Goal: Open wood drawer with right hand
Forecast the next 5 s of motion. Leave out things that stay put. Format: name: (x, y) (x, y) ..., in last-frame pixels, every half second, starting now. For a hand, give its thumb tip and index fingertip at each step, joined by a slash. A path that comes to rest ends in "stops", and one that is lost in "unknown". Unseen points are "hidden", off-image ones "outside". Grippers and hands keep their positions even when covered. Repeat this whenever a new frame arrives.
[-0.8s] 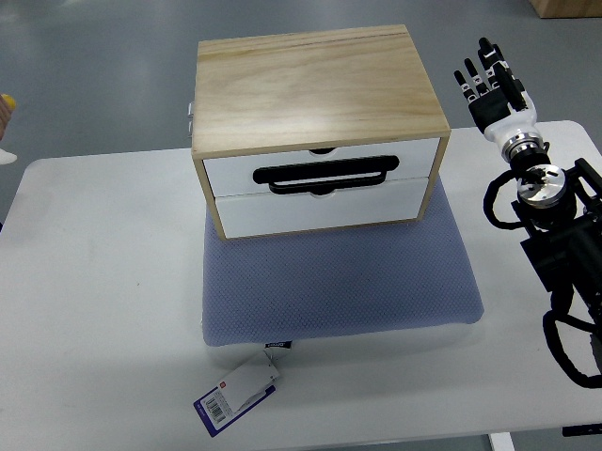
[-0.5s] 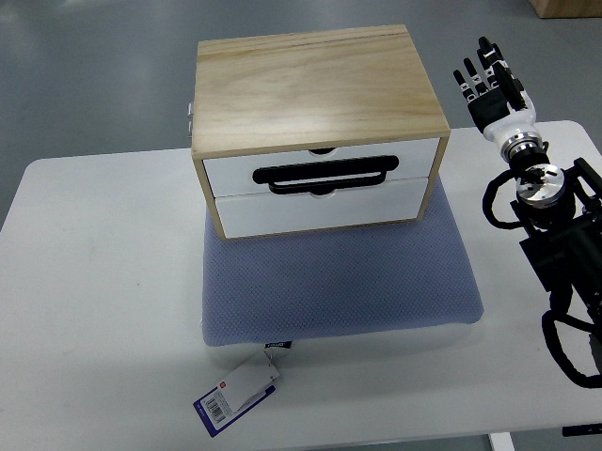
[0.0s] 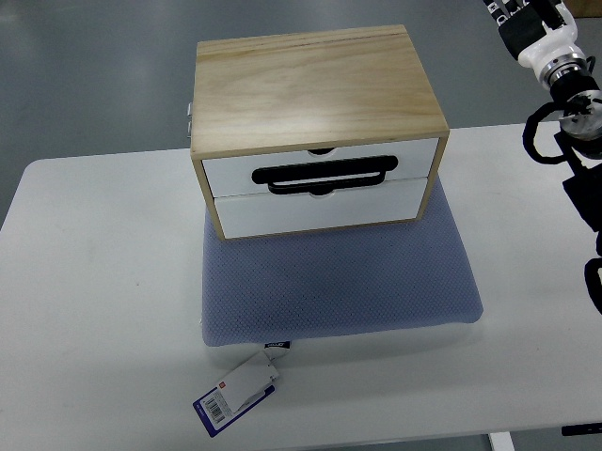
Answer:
white-fronted wooden drawer with black handle: (321, 144) (321, 144) (321, 144) (321, 144) (321, 144) (321, 144) (321, 144) (322, 149) (324, 164) (326, 180) (330, 195)
right robot hand: outside outside outside outside (293, 226)/(271, 174) (324, 230)/(308, 168) (340, 232)/(326, 176) (351, 243)/(336, 191) (350, 262)/(335, 209) (349, 278)/(333, 231) (358, 297)/(334, 254)

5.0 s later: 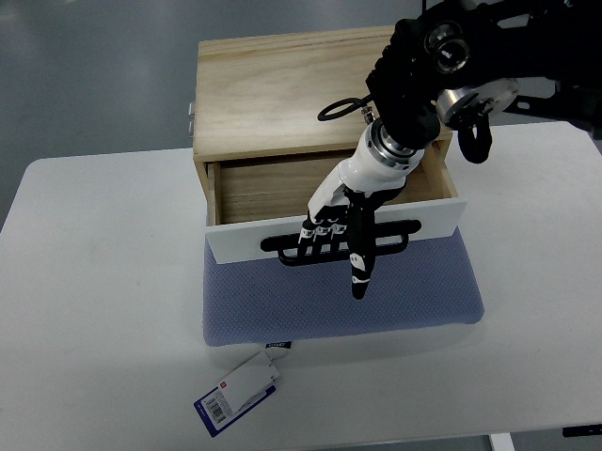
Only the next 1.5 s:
right robot hand: (358, 297)/(334, 254) (350, 287)/(323, 241) outside outside

